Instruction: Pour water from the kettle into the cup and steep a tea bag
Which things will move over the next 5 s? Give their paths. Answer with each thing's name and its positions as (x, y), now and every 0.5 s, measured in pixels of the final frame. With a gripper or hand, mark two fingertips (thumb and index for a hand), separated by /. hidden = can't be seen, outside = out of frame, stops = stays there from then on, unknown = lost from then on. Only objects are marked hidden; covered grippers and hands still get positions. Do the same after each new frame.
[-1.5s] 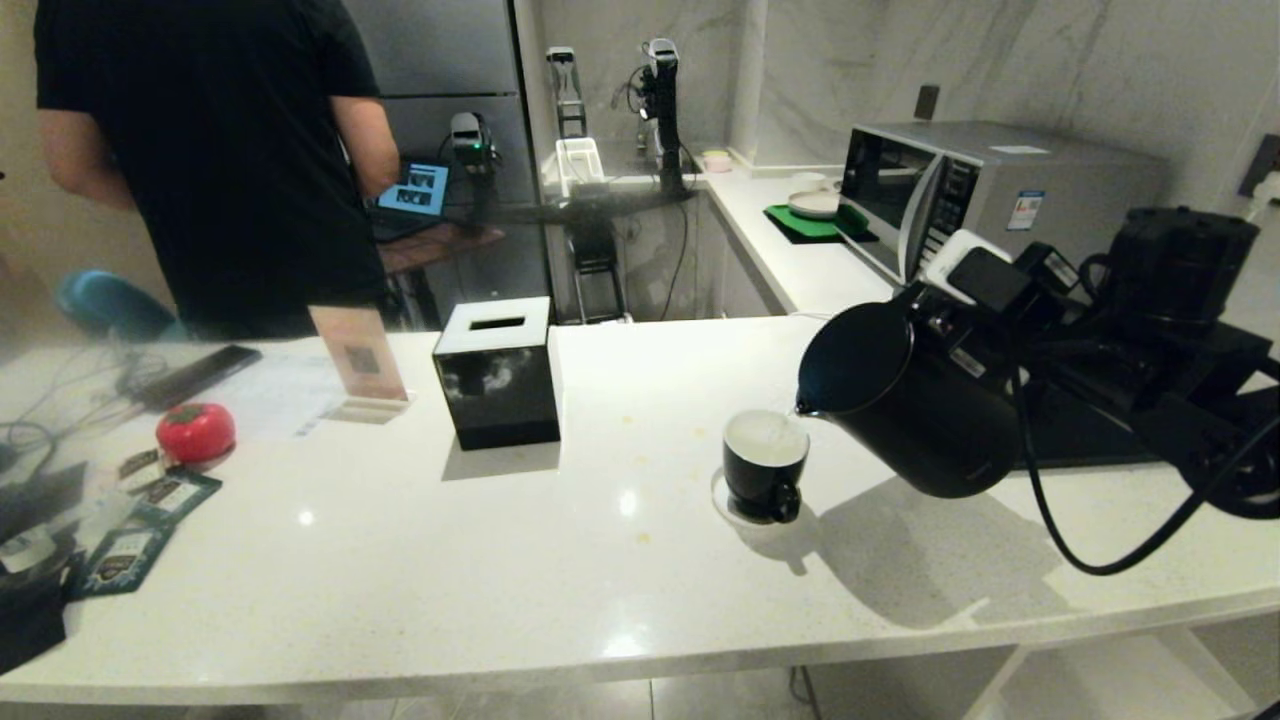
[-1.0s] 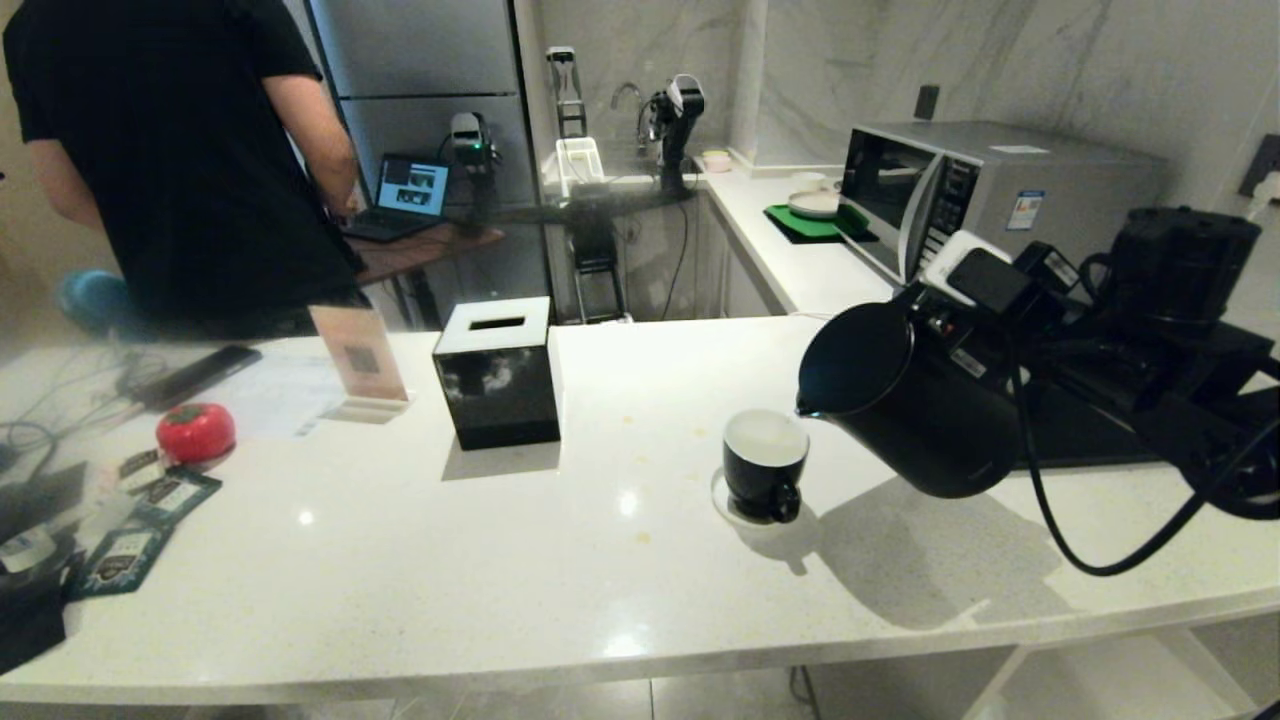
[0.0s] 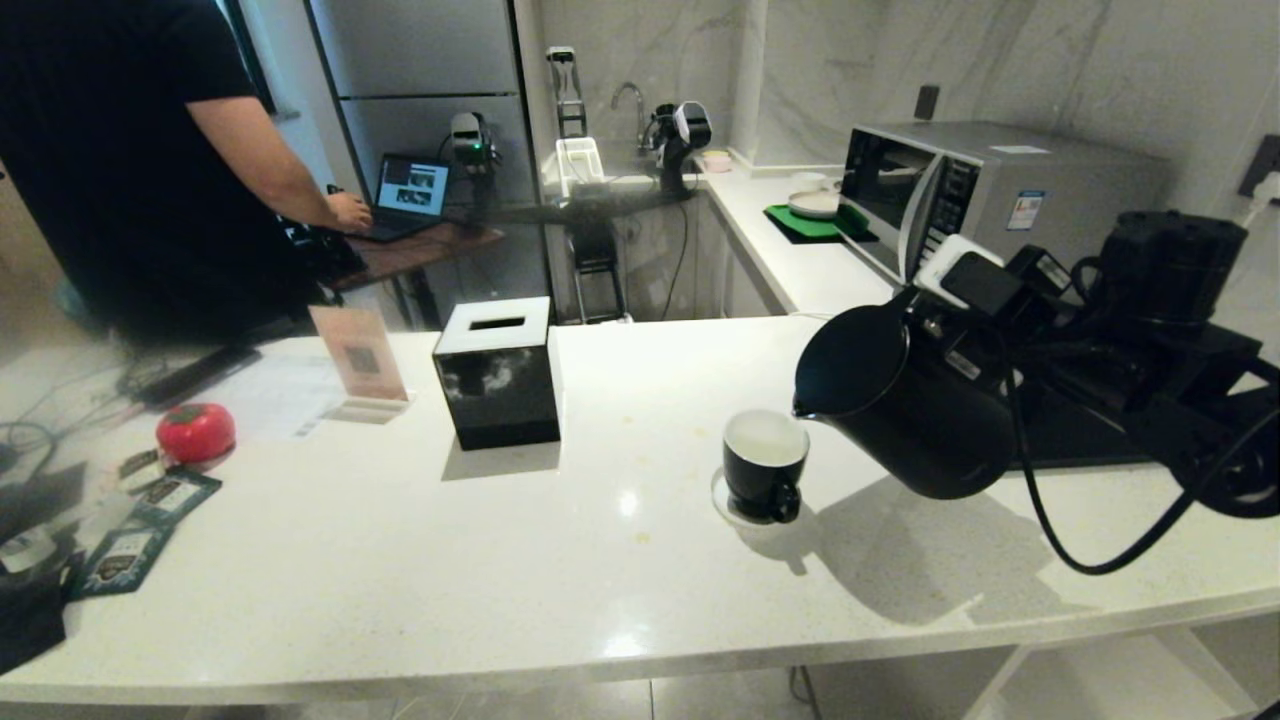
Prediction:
black electric kettle: (916, 396) (913, 396) (910, 396) (909, 397) (912, 400) (931, 403) (988, 394) (1085, 375) (1178, 372) (1249, 374) (1262, 368)
human hand on the right: (354, 218)/(372, 220) (346, 219)/(367, 223) (338, 219)/(362, 226) (332, 220)/(358, 228) outside (358, 302)/(386, 316) (335, 234)/(358, 251) (328, 287)/(348, 301) (268, 196)/(280, 208) outside (278, 234)/(288, 246)
robot's right gripper: (929, 287)/(948, 266) (928, 289)/(947, 268) (928, 290)/(948, 269) (931, 290)/(952, 270) (951, 297)/(976, 281) (983, 302)/(1010, 288) (1055, 296)/(1087, 285) (1175, 286)/(1213, 279) outside outside outside

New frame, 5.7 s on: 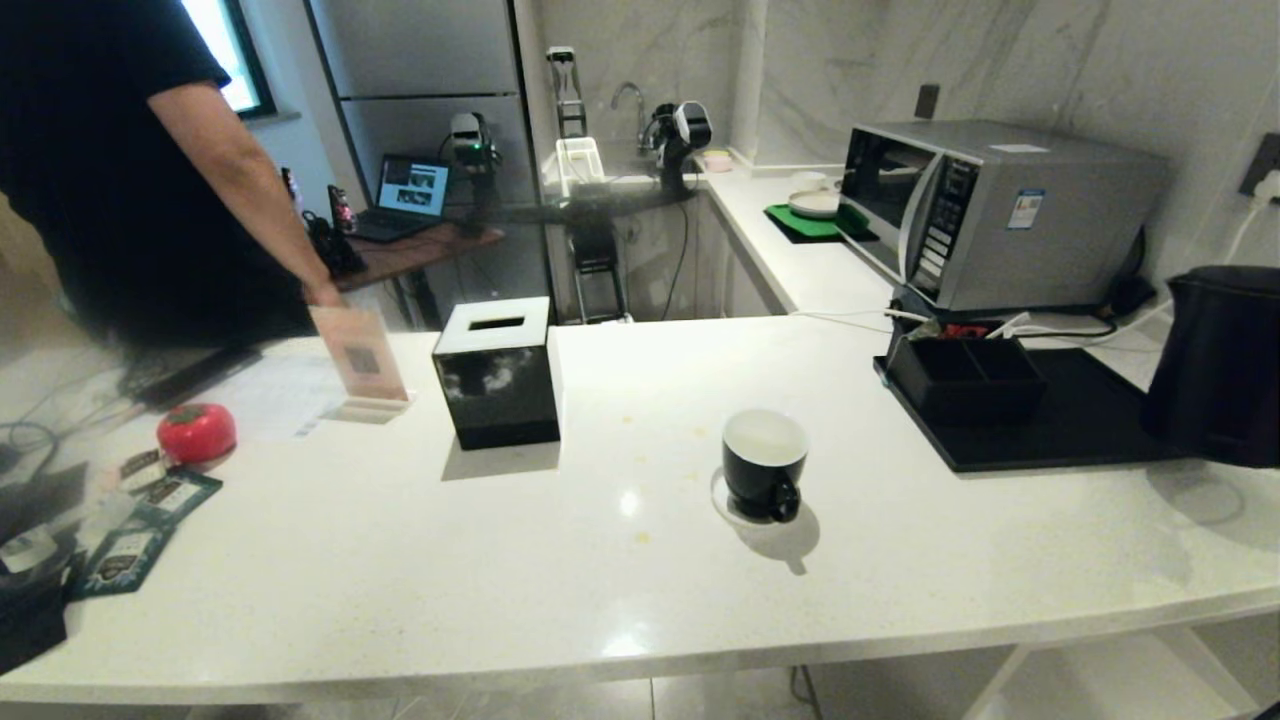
black electric kettle: (1240, 364) (1195, 347) (1154, 333) (1144, 343) (1141, 349) (1137, 351) (1136, 352) (1135, 351) (1131, 347) stops
human hand on the right: (320, 326)/(344, 340) (318, 329)/(346, 342) (313, 334)/(344, 345) (290, 346)/(316, 354) (291, 346)/(319, 353) (292, 346)/(320, 352) (292, 346)/(320, 352) (292, 346)/(320, 352) (292, 346)/(320, 352) (284, 273)/(296, 280) (273, 173)/(264, 183)
robot's right gripper: outside outside (1243, 285)/(1272, 288) (1225, 297)/(1253, 300) (1217, 305)/(1244, 309) (1209, 312)/(1236, 315) (1207, 315)/(1234, 318) (1205, 314)/(1231, 317) (1193, 317)/(1244, 324) (1177, 319)/(1260, 330) (1170, 333)/(1266, 346)

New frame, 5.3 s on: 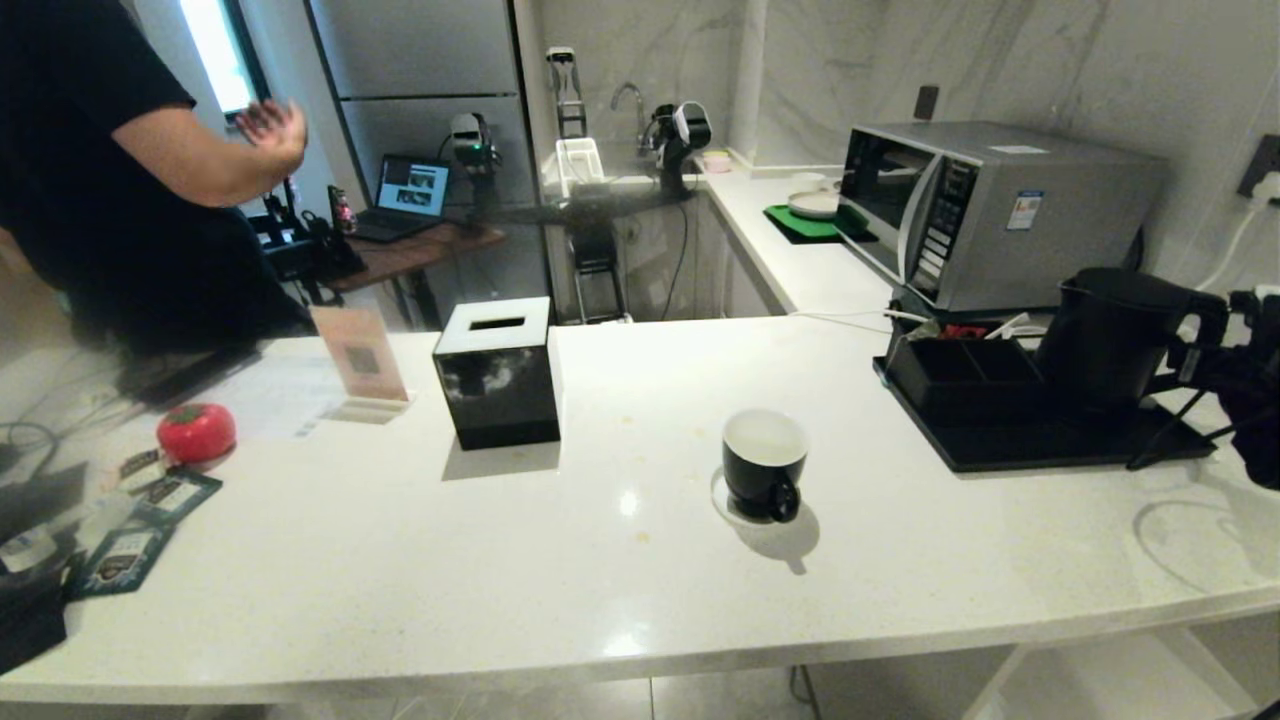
human hand on the right: (266, 106)/(242, 118) (220, 123)/(202, 125) (226, 148)/(221, 150) (264, 205)/(282, 211) (331, 209)/(349, 215) (347, 210)/(361, 216) (350, 205)/(364, 211) (353, 204)/(366, 210) (356, 204)/(368, 210) (360, 202)/(372, 210) (358, 211)/(368, 220)
robot's right gripper: (1170, 340)/(1271, 354) (1175, 358)/outside (1212, 382)/outside outside outside outside outside outside outside stops

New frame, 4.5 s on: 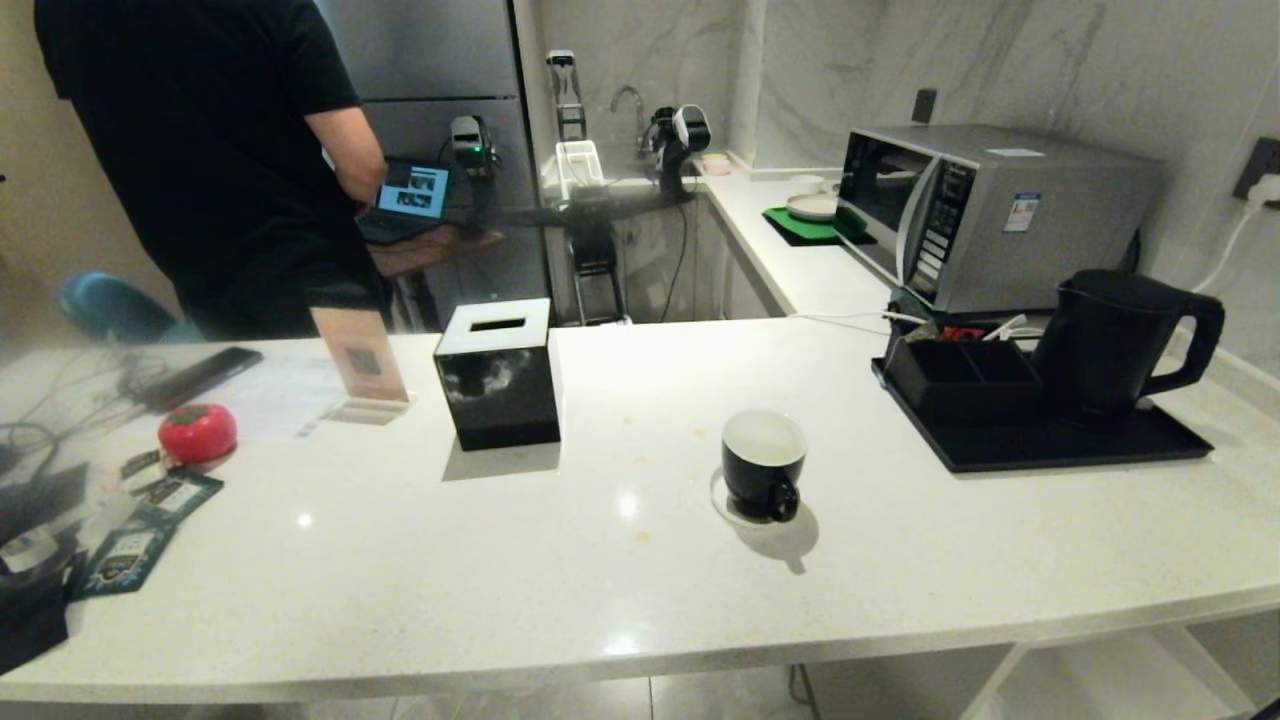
human hand on the right: (360, 202)/(372, 210) (358, 211)/(368, 221) (358, 216)/(368, 226) (363, 165)/(374, 176) (379, 102)/(391, 115) (410, 107)/(425, 123) (436, 128)/(448, 144) (450, 143)/(464, 159) (462, 150)/(474, 166) (472, 158)/(482, 174) (476, 158)/(484, 174)
robot's right gripper: outside outside outside outside outside outside outside (1237, 337)/(1240, 337) (1125, 311)/(1128, 311) (1039, 304)/(1041, 304) (989, 314)/(991, 313)

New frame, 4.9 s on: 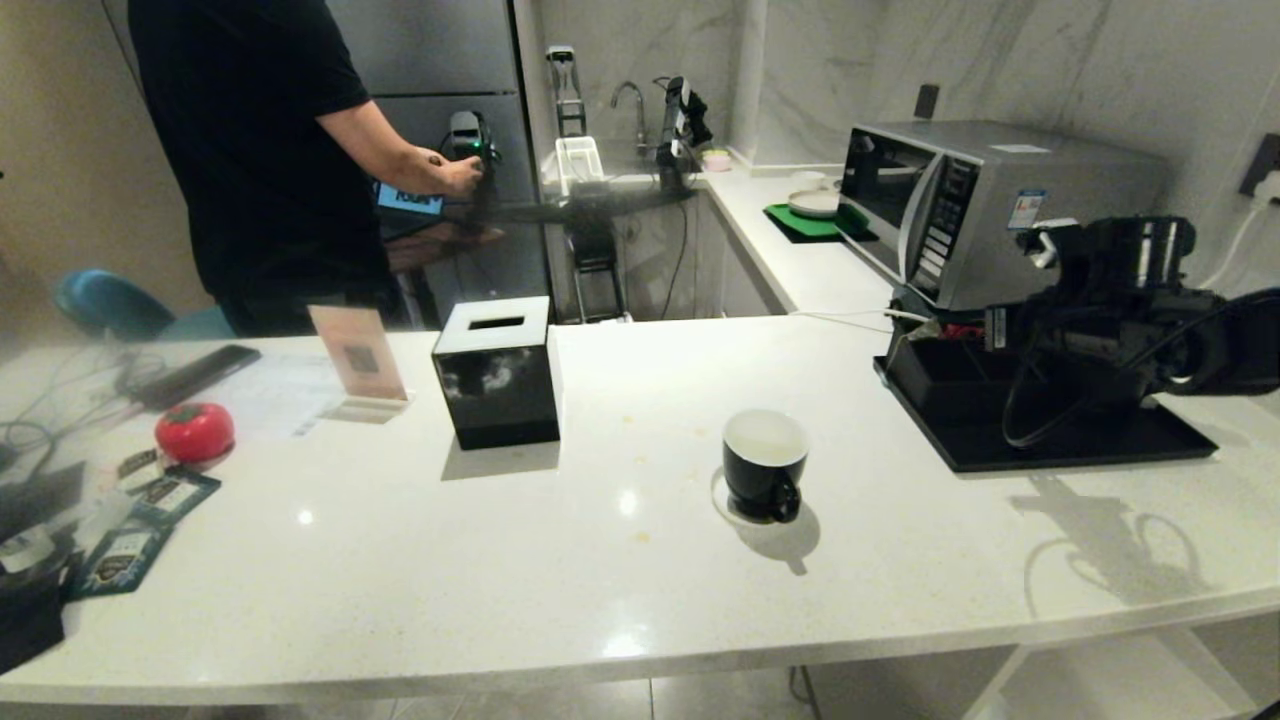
human hand on the right: (476, 158)/(484, 174) (476, 156)/(484, 172) (450, 144)/(460, 160) (424, 134)/(436, 150) (427, 160)/(437, 179) (440, 187)/(449, 207) (455, 201)/(461, 219) (465, 197)/(469, 218) (459, 183)/(464, 202) (436, 151)/(444, 169) (423, 133)/(433, 149)
robot's right gripper: (993, 315)/(995, 315) (975, 310)/(992, 310) (953, 310)/(1009, 309) (931, 316)/(1000, 312) (923, 318)/(995, 315) (919, 318)/(993, 316) (913, 316)/(987, 314) (903, 315)/(976, 312) stops

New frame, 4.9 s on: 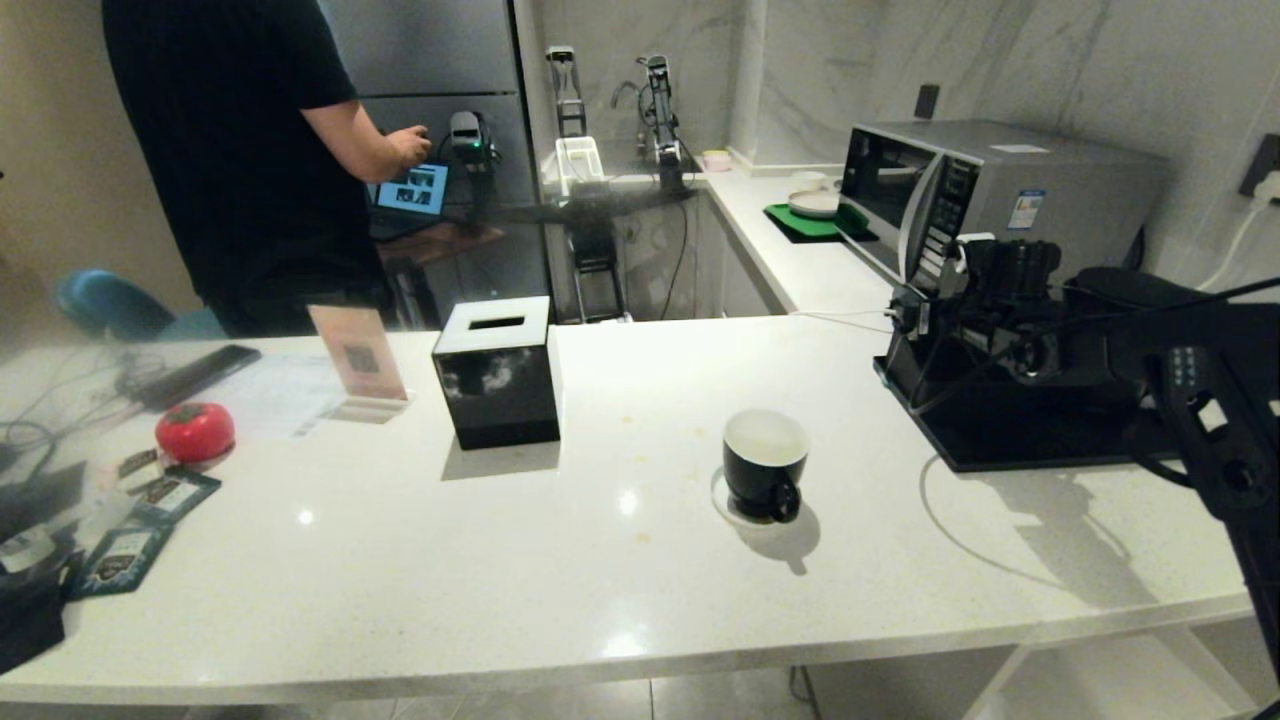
human hand on the right: (420, 128)/(430, 144) (430, 148)/(440, 162) (447, 161)/(456, 175) (458, 165)/(468, 179) (461, 173)/(472, 189) (465, 182)/(474, 198) (472, 185)/(478, 200) (477, 183)/(483, 197) (472, 178)/(480, 192) (460, 174)/(469, 189) (441, 169)/(448, 186)
robot's right gripper: (902, 306)/(976, 303) (908, 310)/(982, 308) (910, 317)/(984, 316) (907, 322)/(980, 320) (918, 326)/(964, 324) (940, 327)/(942, 327) (939, 319)/(942, 319) (943, 306)/(946, 306) (948, 296)/(951, 296) (949, 285)/(952, 285) (958, 273)/(961, 272)

